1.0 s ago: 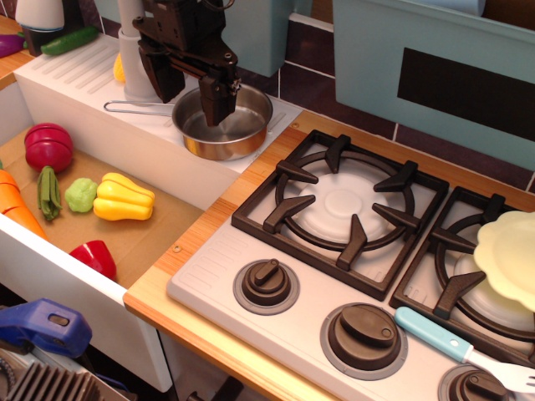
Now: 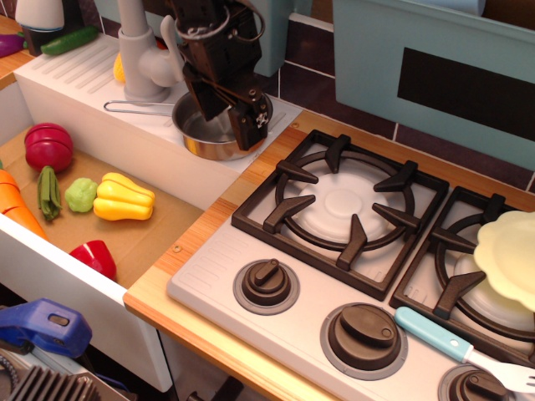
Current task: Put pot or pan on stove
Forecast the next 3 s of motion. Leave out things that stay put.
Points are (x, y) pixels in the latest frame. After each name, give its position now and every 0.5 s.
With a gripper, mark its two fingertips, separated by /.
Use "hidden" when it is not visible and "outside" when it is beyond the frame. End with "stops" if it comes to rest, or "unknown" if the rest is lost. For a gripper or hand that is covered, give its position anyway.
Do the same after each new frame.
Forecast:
small steel pot: (221, 121) (221, 121) (218, 120) (199, 127) (239, 138) (294, 151) (344, 167)
black robot gripper: (208, 119)/(246, 150) (206, 136)/(244, 172) (199, 139)/(232, 169) (220, 152)/(232, 163) (278, 162)/(287, 168) (340, 171)/(353, 176) (386, 178)/(410, 185)

